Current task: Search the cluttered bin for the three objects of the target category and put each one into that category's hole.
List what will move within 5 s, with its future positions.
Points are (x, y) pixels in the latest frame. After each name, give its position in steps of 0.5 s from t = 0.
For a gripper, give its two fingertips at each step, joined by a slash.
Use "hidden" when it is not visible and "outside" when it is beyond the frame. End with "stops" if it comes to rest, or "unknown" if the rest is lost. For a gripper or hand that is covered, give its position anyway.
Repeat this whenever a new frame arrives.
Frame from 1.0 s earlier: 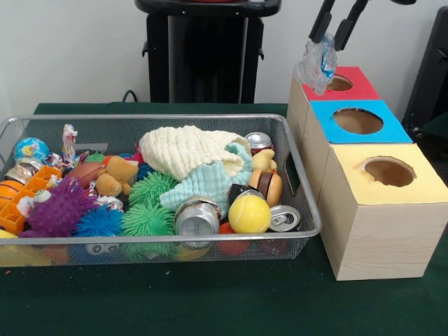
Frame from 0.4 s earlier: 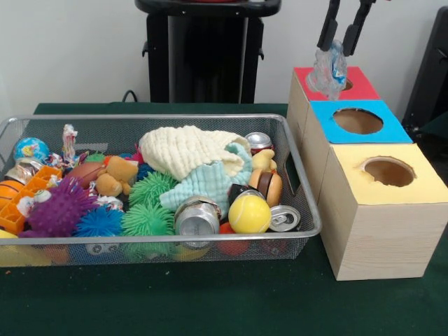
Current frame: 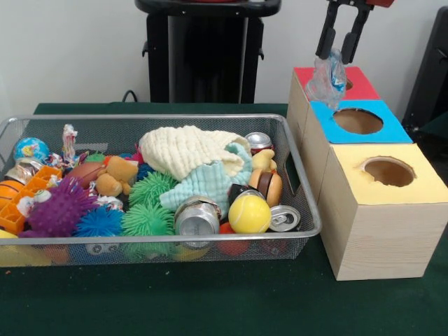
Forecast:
crumpled clear plastic wrapper with blue print: (328, 79) (328, 87) (328, 94) (328, 97) (328, 97) (329, 97) (339, 97) (348, 100) (352, 106) (352, 111) (347, 112)
gripper: (337, 55)/(329, 53) (336, 65)/(328, 64) (336, 72)/(328, 71) (336, 76)/(328, 74) (335, 77)/(327, 76) (335, 77)/(327, 76) (343, 76)/(335, 75) (354, 77)/(346, 76) (359, 84)/(351, 83) (357, 91)/(349, 90) (356, 93)/(348, 92)

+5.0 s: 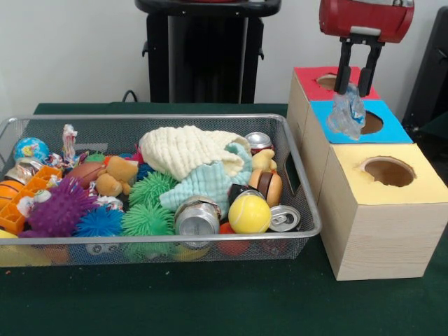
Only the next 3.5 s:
crumpled clear plastic wrapper with blue print: (347, 112) (347, 108) (352, 107) (353, 107) (350, 102) (352, 101) (358, 102) (358, 101)
gripper: (354, 92)/(346, 91) (353, 87)/(345, 86) (361, 89)/(354, 88) (360, 87)/(353, 86) (355, 82)/(348, 81) (360, 81)/(352, 80) (367, 82)/(360, 81) (365, 83)/(358, 82)

